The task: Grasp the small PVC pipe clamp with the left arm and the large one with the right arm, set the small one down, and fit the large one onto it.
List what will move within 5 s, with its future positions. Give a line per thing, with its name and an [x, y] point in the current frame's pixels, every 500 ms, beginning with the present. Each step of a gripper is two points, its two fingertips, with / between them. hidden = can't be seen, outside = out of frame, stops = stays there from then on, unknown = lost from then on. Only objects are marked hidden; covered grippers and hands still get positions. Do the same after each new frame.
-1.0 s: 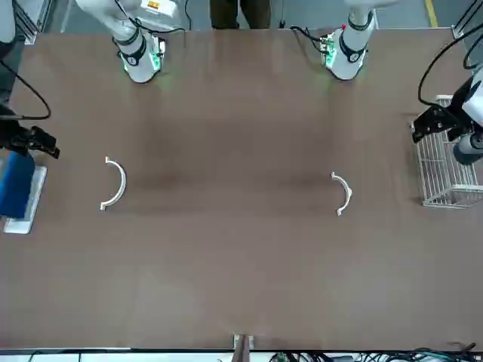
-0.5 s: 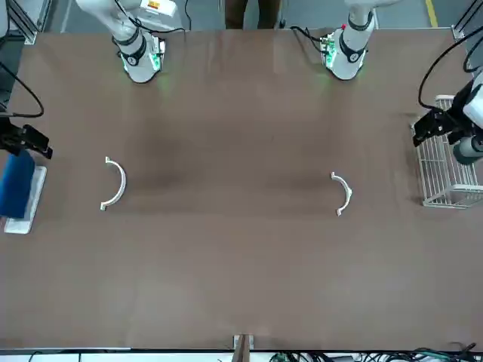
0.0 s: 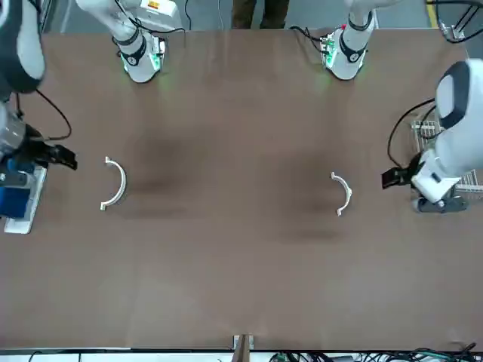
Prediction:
large white PVC pipe clamp: [114, 183] [114, 183] [114, 183] [114, 183] [110, 186] [112, 186] [106, 185] [109, 183] [125, 182] [148, 181] [181, 182]
small white PVC pipe clamp: [343, 194] [343, 194] [343, 194] [343, 194] [345, 192] [323, 195] [273, 189] [239, 185] [230, 184] [224, 184] [223, 184]
left gripper: [75, 169]/[76, 158] [110, 189]/[112, 178] [115, 188]/[121, 182] [118, 187]/[128, 185] [116, 187]/[125, 186] [118, 186]/[126, 185] [112, 184]/[120, 182] [115, 183]/[124, 180] [133, 181]/[143, 179] [157, 181]/[167, 179] [189, 184]/[198, 182]
right gripper: [383, 189]/[383, 176] [352, 188]/[350, 177] [348, 189]/[352, 186] [345, 192]/[353, 194] [348, 192]/[355, 195] [326, 193]/[334, 196] [277, 187]/[285, 189] [244, 183]/[251, 185] [235, 183]/[242, 184] [246, 186]/[252, 186] [287, 194]/[290, 190]

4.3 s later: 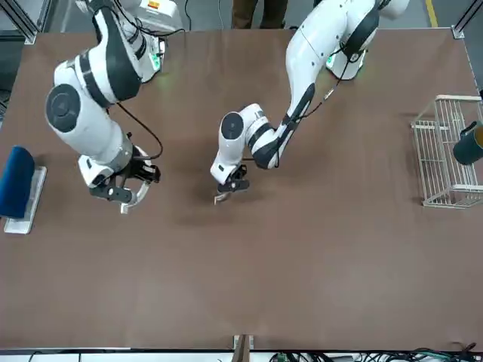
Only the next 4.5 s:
large white PVC pipe clamp: [135, 181] [168, 182] [200, 182] [233, 183] [232, 184] stops
left gripper: [144, 180]/[154, 178] [176, 183]/[186, 181] [209, 186]/[217, 184] [241, 189]/[249, 186] [241, 191]/[248, 189] [239, 192]/[248, 191] [238, 193]/[246, 192] [200, 193]/[207, 188] [162, 194]/[167, 184] [140, 194]/[143, 182]
right gripper: [229, 183]/[237, 184] [271, 191]/[275, 189] [312, 200]/[312, 193] [353, 208]/[350, 198] [388, 167]/[385, 155] [403, 136]/[401, 124] [402, 135]/[400, 124] [401, 137]/[399, 126] stops

